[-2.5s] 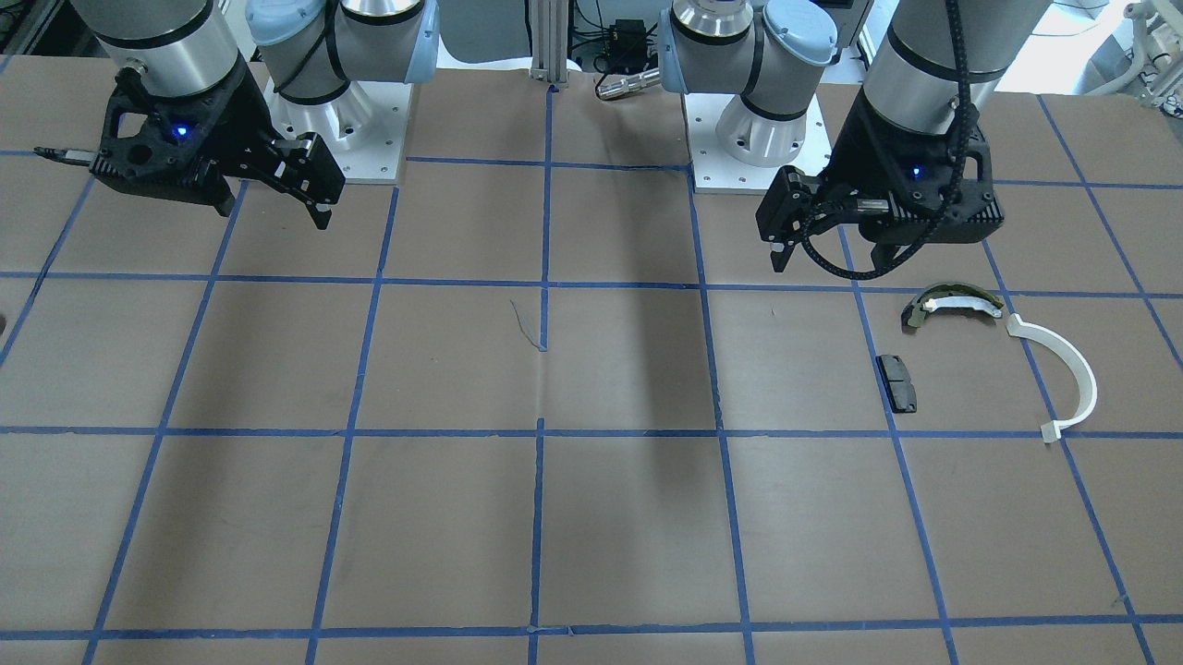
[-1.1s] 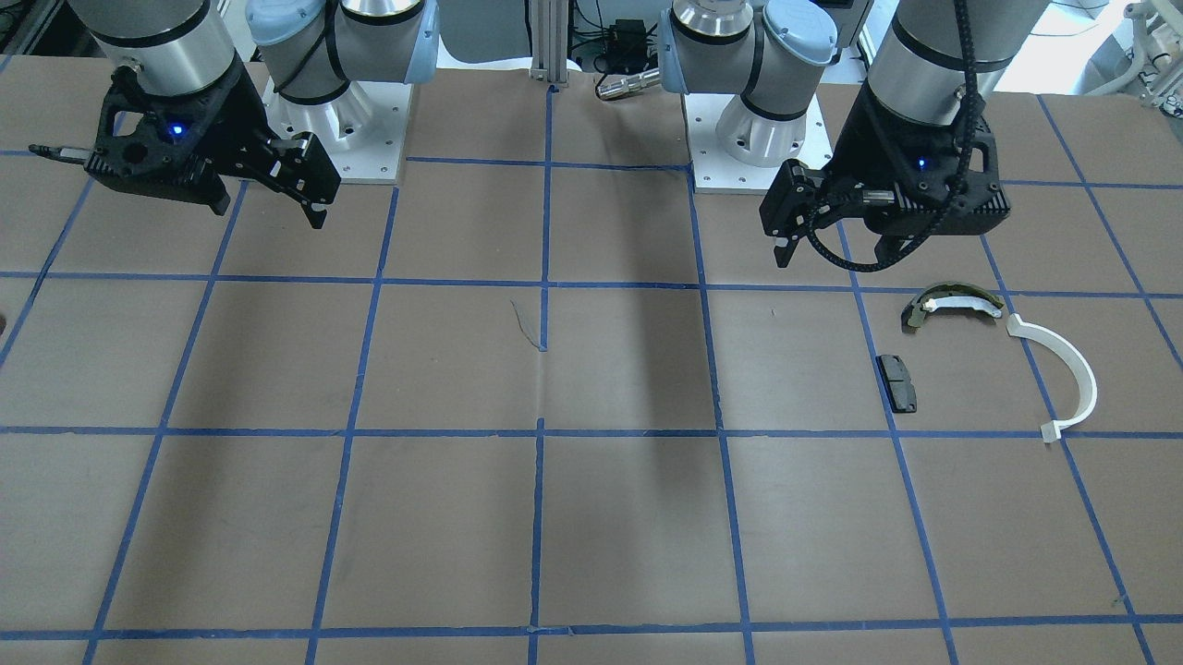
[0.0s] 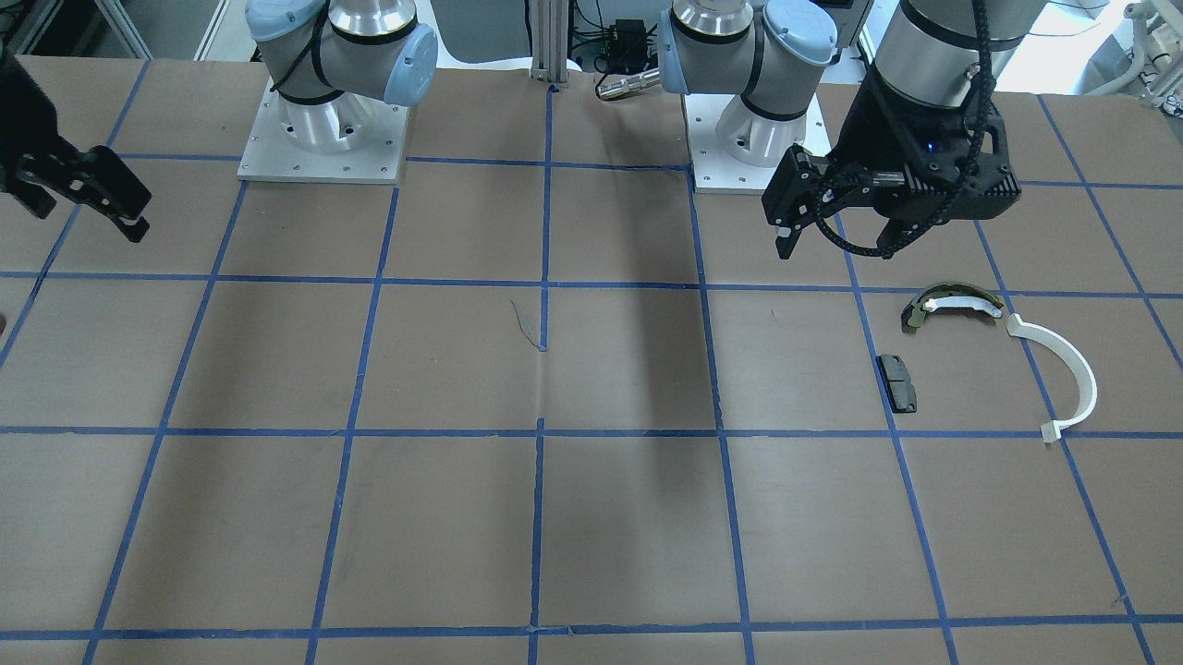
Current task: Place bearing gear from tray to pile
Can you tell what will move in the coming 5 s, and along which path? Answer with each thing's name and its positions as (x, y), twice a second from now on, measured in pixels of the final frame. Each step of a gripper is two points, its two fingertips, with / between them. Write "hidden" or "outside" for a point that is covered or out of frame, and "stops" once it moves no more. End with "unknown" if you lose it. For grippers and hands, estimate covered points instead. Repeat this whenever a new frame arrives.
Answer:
robot's right gripper: (136, 233)/(49, 210) outside outside outside outside outside outside outside outside outside outside

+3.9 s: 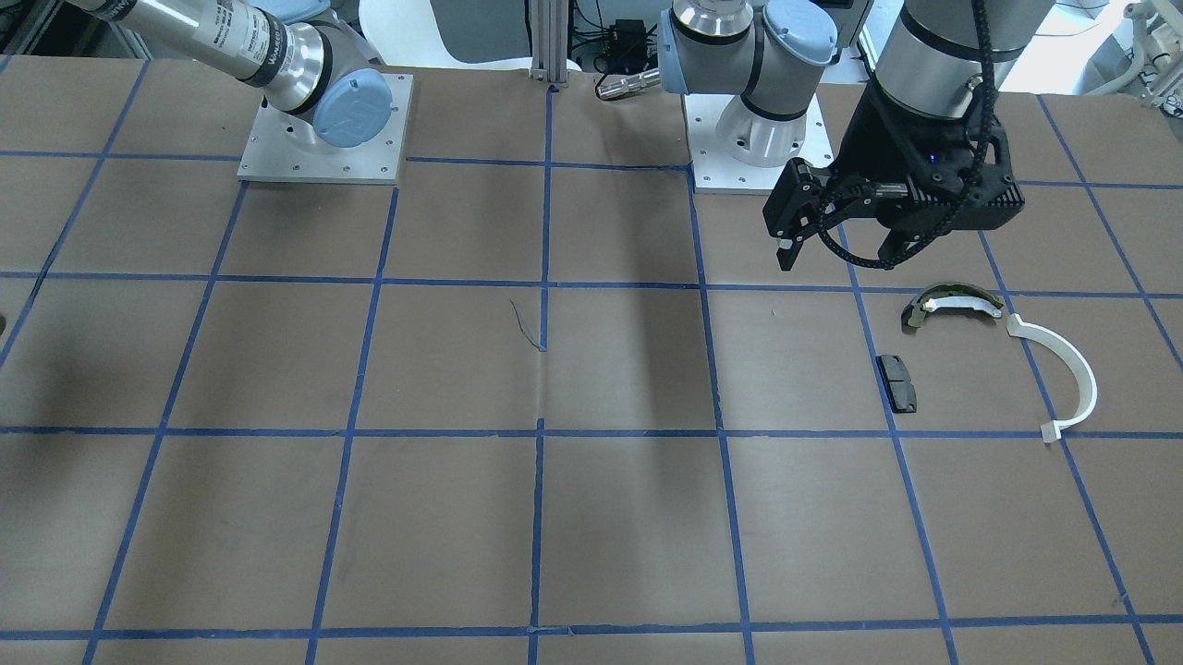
robot's left gripper: (879, 264)/(786, 264) (879, 263)/(787, 263) (879, 263)/(786, 264) (878, 264)/(786, 265) (877, 267)/(786, 268) (878, 267)/(786, 267) (879, 267)/(786, 268) (880, 269)/(787, 270) (877, 277)/(785, 279) (850, 302)/(760, 303) (750, 325)/(664, 324)
robot's right gripper: outside outside outside outside (167, 451)/(146, 451) (403, 432)/(384, 431) (521, 391)/(503, 392) (543, 377)/(527, 378) (562, 375)/(547, 377) (560, 385)/(529, 388) (448, 400)/(375, 397)

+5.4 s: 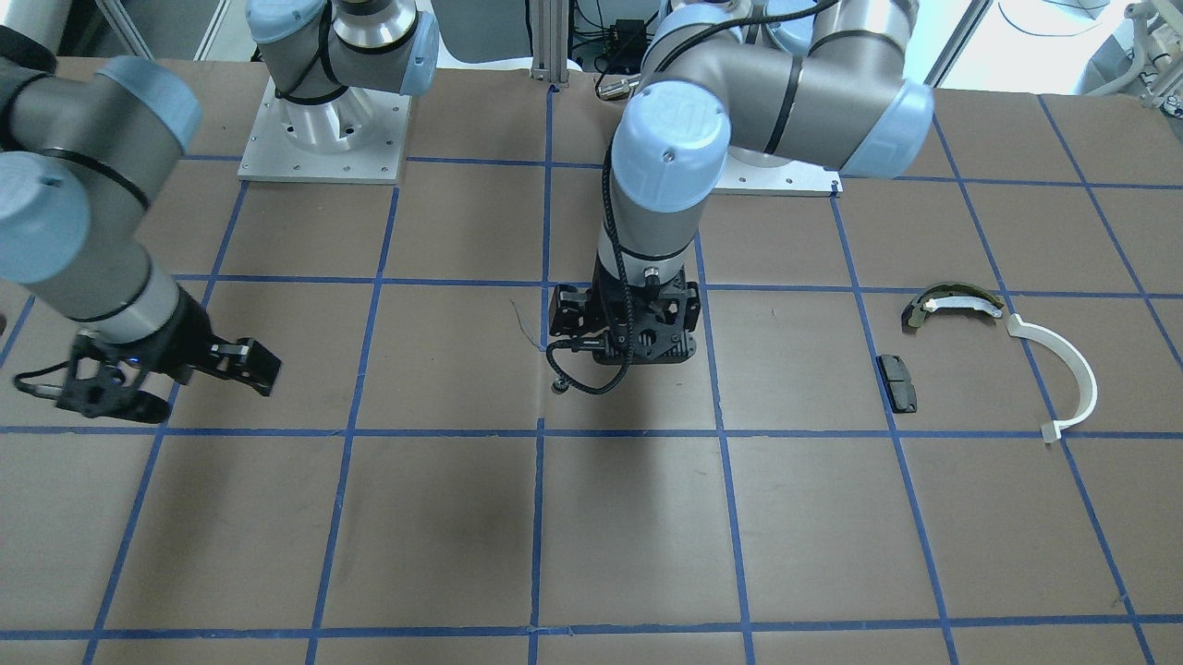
robot's left gripper: (654, 343)/(579, 345) (607, 363)/(544, 363) (597, 378)/(536, 376) (590, 387)/(538, 386) (574, 392)/(554, 391) (591, 400)/(569, 399) (746, 380)/(721, 378) (921, 381)/(900, 380) (954, 382)/(935, 381) (954, 382)/(931, 380) (986, 373)/(922, 369)
robot's right gripper: (271, 388)/(196, 377) (88, 334)/(16, 325) outside outside outside outside outside outside outside outside outside

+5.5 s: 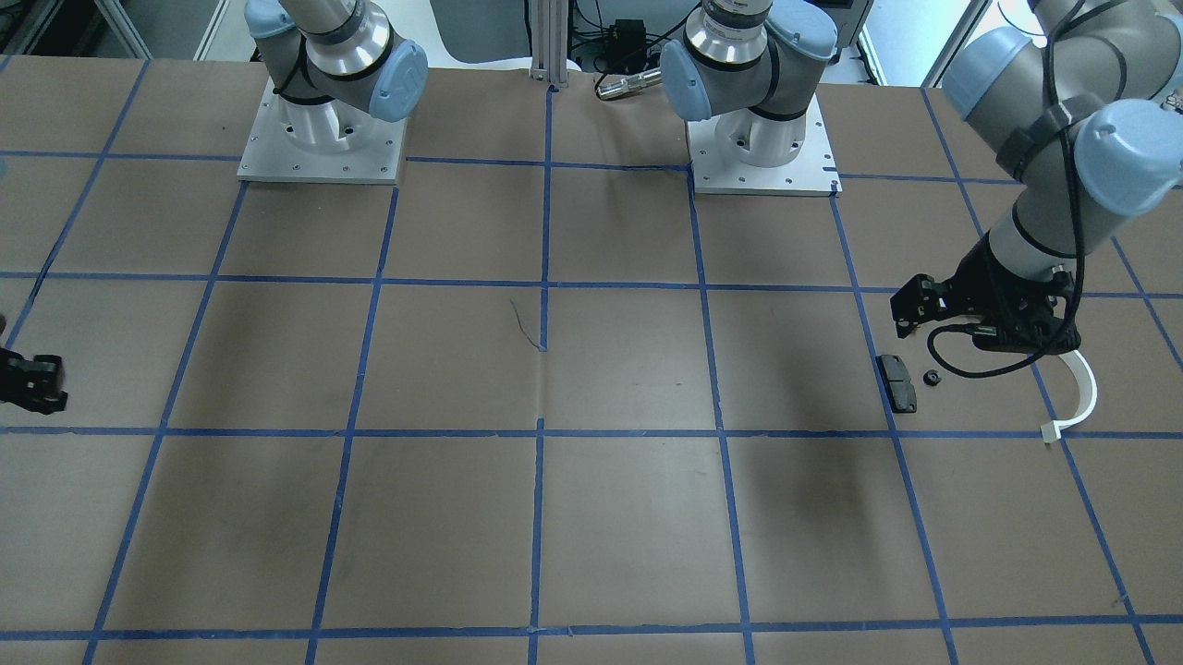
robot's left gripper: (972, 336)/(899, 332) (885, 279)/(802, 284) (800, 259)/(711, 258) (794, 258)/(706, 256) (794, 260)/(706, 258) (791, 265)/(704, 263) (763, 279)/(679, 275) (655, 339)/(578, 337) (582, 374)/(517, 372) (578, 375)/(517, 373) (570, 376)/(540, 376)
robot's right gripper: (53, 399)/(32, 399) (264, 423)/(244, 423) (449, 392)/(430, 392) (531, 387)/(513, 387) (556, 368)/(540, 368) (561, 363)/(536, 364) (543, 379)/(476, 383) (352, 362)/(273, 363) (244, 266)/(151, 258) (251, 248)/(158, 235) (294, 238)/(200, 229)

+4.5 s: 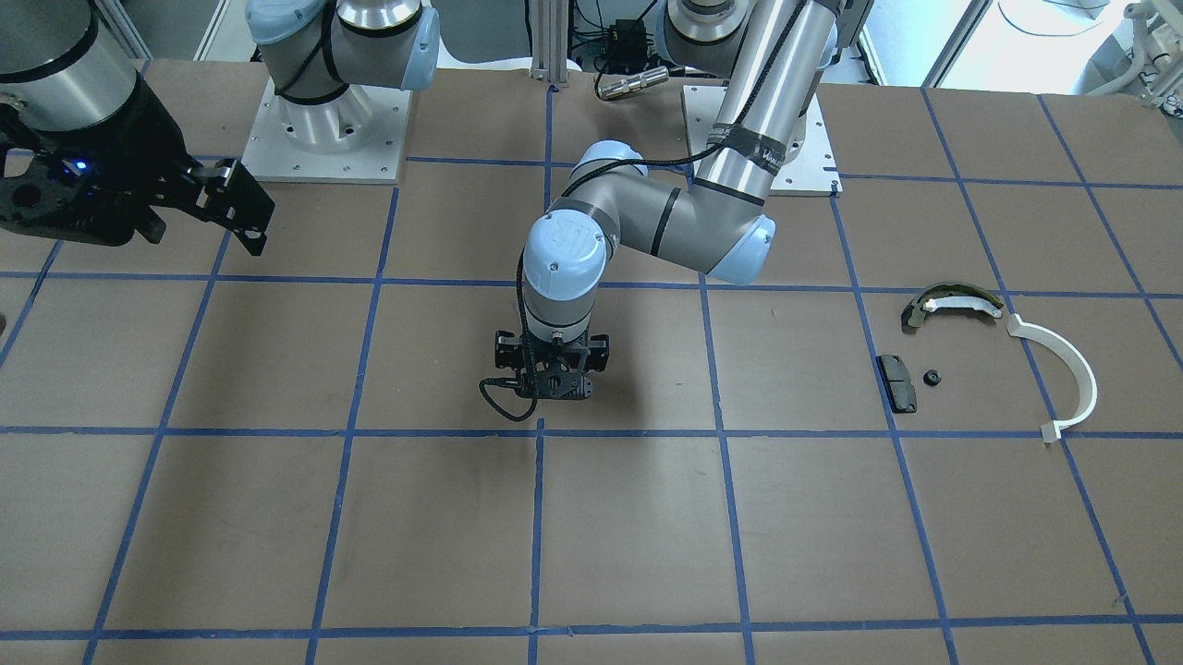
robot's left gripper: (578, 375)/(518, 373) (567, 376)/(543, 375) (567, 370)/(550, 369) (682, 383)/(664, 385) (892, 410)/(873, 411) (1001, 384)/(985, 383) (992, 367)/(977, 365) (978, 367)/(964, 365) (1005, 379)/(957, 372) (960, 346)/(891, 344) (878, 254)/(795, 256)
robot's right gripper: (256, 247)/(163, 234) (296, 238)/(203, 229) (297, 229)/(203, 221) (297, 218)/(203, 210) stops

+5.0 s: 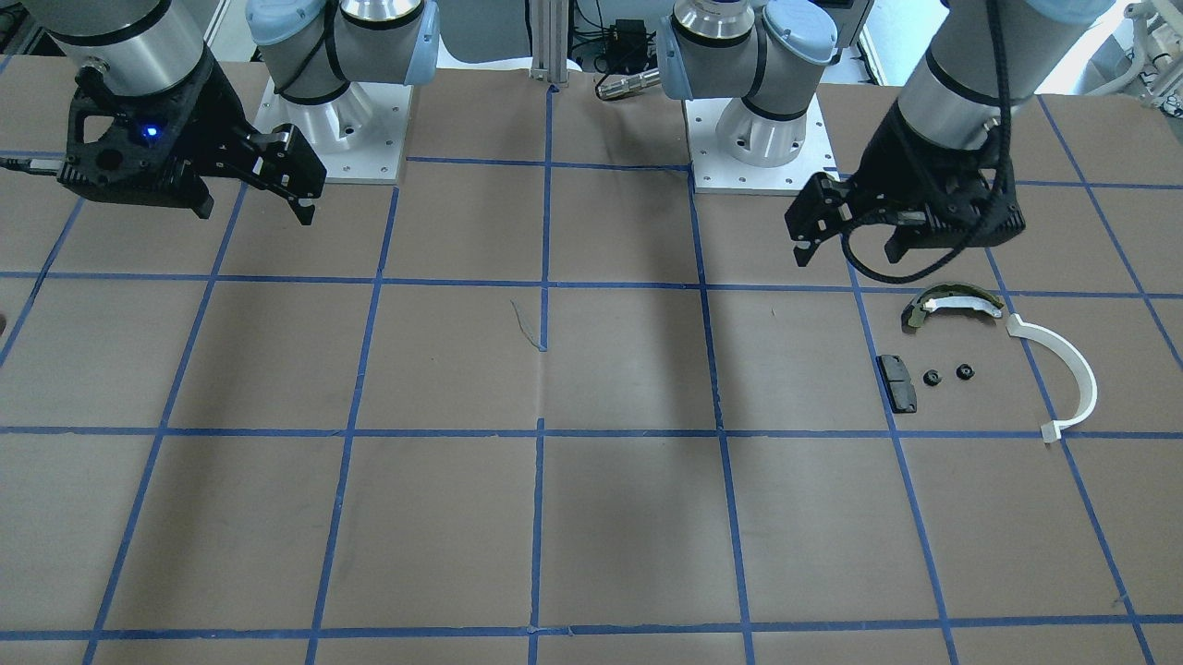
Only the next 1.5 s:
robot's left gripper: (884, 259)/(802, 262) (856, 255)/(766, 251) stops

